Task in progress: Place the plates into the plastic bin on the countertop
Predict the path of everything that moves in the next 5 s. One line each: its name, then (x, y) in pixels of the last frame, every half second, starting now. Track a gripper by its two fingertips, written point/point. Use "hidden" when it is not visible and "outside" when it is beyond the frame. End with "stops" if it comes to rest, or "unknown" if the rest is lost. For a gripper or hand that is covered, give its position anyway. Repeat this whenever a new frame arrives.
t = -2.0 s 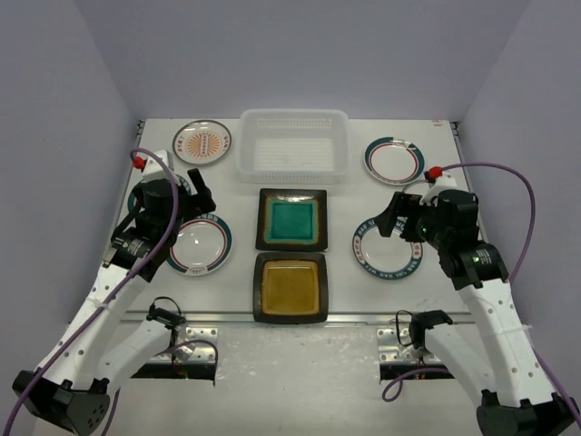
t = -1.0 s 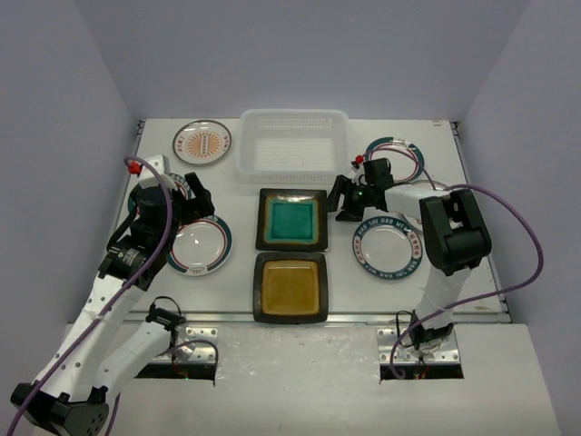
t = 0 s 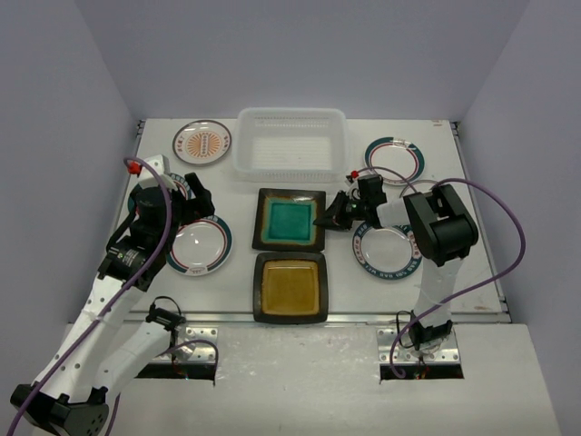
green square plate: (290, 220) (287, 221) (286, 212) (272, 195) (285, 109) (310, 128) (299, 146) (302, 157) (306, 167) (305, 174) (304, 177)
white plastic bin: (290, 144) (290, 144) (290, 144) (290, 144) (290, 144) (291, 140) (290, 146) (294, 156) (298, 166) (296, 171) (295, 171)
robot's left gripper: (173, 200)/(207, 193) (172, 199)/(206, 192) (171, 199)/(206, 192) (165, 199)/(201, 190) (158, 200)/(193, 189) (162, 200)/(197, 190) (162, 200)/(197, 190) (164, 200)/(198, 190) (163, 199)/(198, 190) (163, 199)/(198, 190) (197, 209)/(227, 202)
robot's right gripper: (315, 224)/(315, 224) (312, 225)/(312, 225) (312, 218)/(312, 218) (302, 197)/(302, 197) (313, 114)/(313, 114) (331, 128)/(331, 128) (321, 147)/(321, 147) (328, 162)/(328, 162) (330, 165)/(332, 166) (325, 162)/(339, 167) (327, 148)/(352, 149)

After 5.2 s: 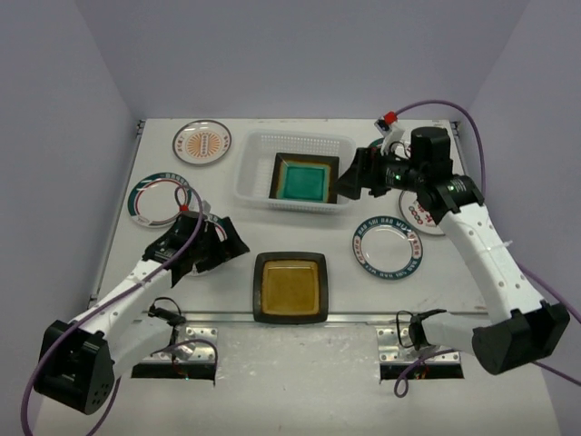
yellow square plate: (290, 287) (290, 287) (291, 287) (294, 275) (297, 245) (279, 191) (283, 166) (300, 169) (306, 178) stops
robot's left gripper: (222, 260)/(248, 250) (243, 289)/(262, 281) (261, 290)/(262, 289) (262, 284)/(263, 284) (269, 236)/(270, 236) (249, 177)/(249, 177) (261, 154)/(261, 154) (281, 160)/(281, 160) (276, 172)/(287, 166) (265, 165)/(294, 158) (306, 258)/(331, 256)
robot's right gripper: (330, 188)/(351, 183) (328, 224)/(343, 219) (328, 222)/(341, 215) (329, 219)/(345, 213) (354, 184)/(375, 183) (363, 183)/(384, 184) (359, 190)/(379, 191) (359, 193)/(379, 193) (359, 195)/(379, 195) (361, 195)/(381, 196) (374, 203)/(397, 200)

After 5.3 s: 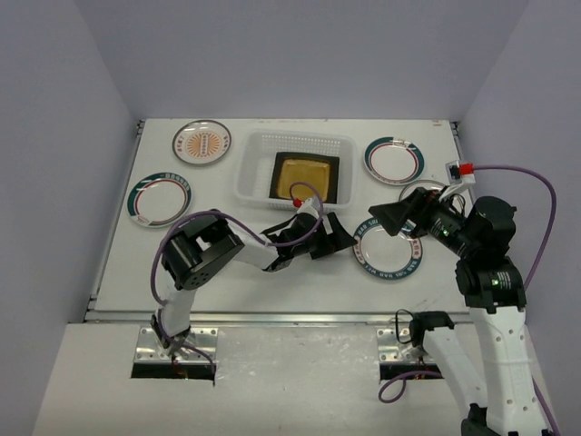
round plate with lettered teal rim: (388, 247) (388, 247) (387, 249) (367, 263) (330, 173) (298, 170) (303, 172) stops
robot's left gripper: (336, 248)/(355, 243) (355, 250)/(363, 248) (357, 252)/(357, 252) (336, 261)/(336, 261) (291, 172)/(291, 172) (274, 172)/(274, 172) (273, 181)/(297, 172) (273, 181)/(299, 174) (271, 183)/(299, 178) (261, 158)/(289, 154) (273, 170)/(300, 168)
robot's right gripper: (372, 207)/(394, 205) (371, 207)/(392, 205) (370, 208)/(390, 206) (369, 207)/(390, 205) (383, 182)/(406, 179) (376, 185)/(401, 187) (381, 194)/(408, 205) (385, 203)/(410, 220) (394, 205)/(417, 227) stops

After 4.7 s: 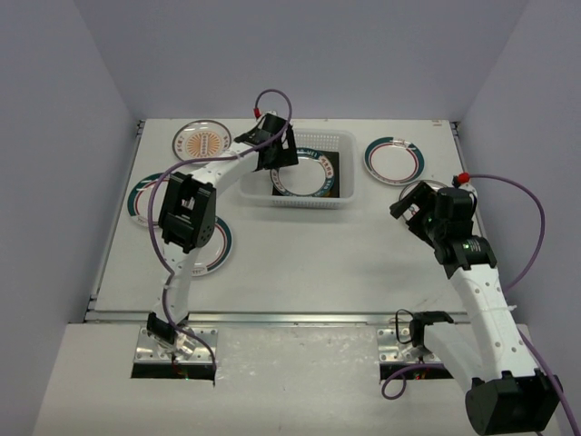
round plate with red characters: (431, 207) (431, 207) (431, 207) (431, 207) (431, 207) (431, 208) (430, 207) (404, 176) (339, 143) (305, 168) (308, 172)
robot's left gripper: (263, 165)/(291, 162) (275, 172)/(302, 170) (276, 174)/(302, 173) (250, 174)/(280, 170) (215, 202)/(247, 203) (212, 212)/(244, 214) (210, 211)/(242, 213) (206, 210)/(238, 211) (196, 208)/(230, 206) stops
robot's right gripper: (393, 206)/(417, 226) (390, 208)/(414, 226) (388, 209)/(411, 227) (404, 225)/(418, 253) (431, 233)/(429, 260) (430, 228)/(427, 236) (425, 239)/(425, 239) (428, 210)/(428, 210) (344, 155)/(344, 155) (327, 166)/(335, 170) (350, 137)/(374, 149)

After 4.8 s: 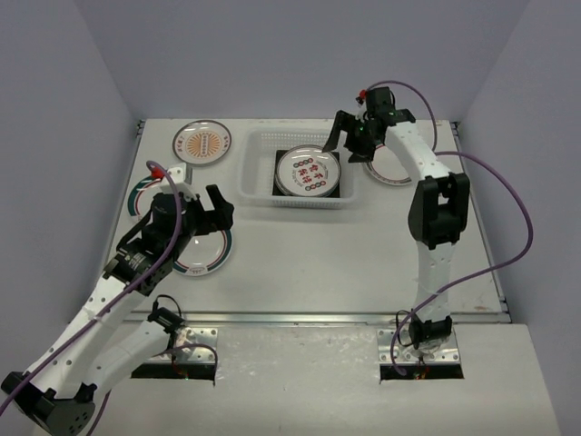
round plate with green and red rim: (394, 161) (394, 161) (394, 158) (395, 148) (372, 127) (310, 150) (308, 165) (307, 170) stops
round plate with green and red rim: (198, 244) (198, 244) (198, 244) (198, 244) (198, 244) (198, 244) (198, 244) (198, 244) (198, 244) (207, 236) (218, 232)
robot's left gripper: (197, 208)/(230, 206) (197, 209)/(231, 207) (200, 209)/(233, 208) (200, 209)/(233, 207) (199, 208)/(232, 206) (177, 209)/(210, 194) (179, 219)/(210, 203) (173, 246)/(202, 226) (181, 277)/(199, 250) (190, 284)/(200, 266) (209, 252)/(210, 251)
robot's right gripper: (325, 150)/(347, 160) (410, 164)/(427, 186) (411, 171)/(416, 191) (413, 175)/(413, 175) (417, 134)/(417, 134) (337, 148)/(337, 148) (333, 162)/(333, 162) (331, 150)/(355, 155) (337, 166)/(359, 168) (337, 179)/(355, 181) (343, 177)/(361, 180)

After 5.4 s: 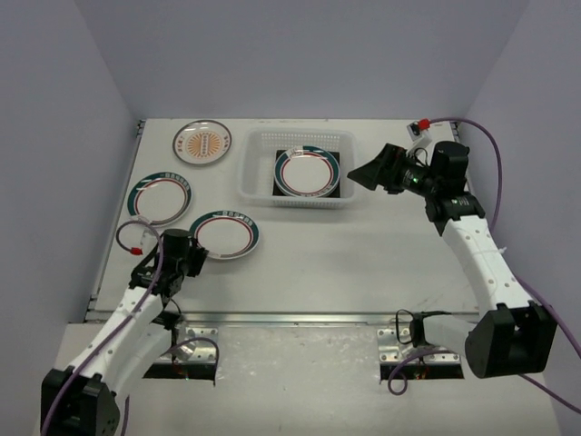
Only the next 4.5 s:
round plate with green and red rim: (223, 234) (228, 196) (249, 154) (284, 161) (311, 167) stops
round plate with green and red rim: (160, 199) (160, 199) (160, 199) (160, 199) (160, 199) (160, 199) (161, 197) (162, 194) (147, 166) (262, 134)
robot's left gripper: (205, 254)/(205, 254) (191, 225)/(191, 225) (228, 162)/(228, 162) (285, 155)/(288, 153) (253, 154)/(277, 143) (145, 237)/(152, 206) (156, 241)/(159, 213) (158, 221)/(158, 219) (141, 205)/(141, 205) (227, 124)/(227, 124)
robot's right gripper: (350, 174)/(367, 176) (353, 171)/(371, 174) (354, 169)/(373, 174) (359, 171)/(380, 176) (359, 172)/(380, 177) (356, 173)/(375, 177) (353, 176)/(370, 179) (352, 177)/(369, 178) (352, 175)/(369, 177) (358, 174)/(377, 180)

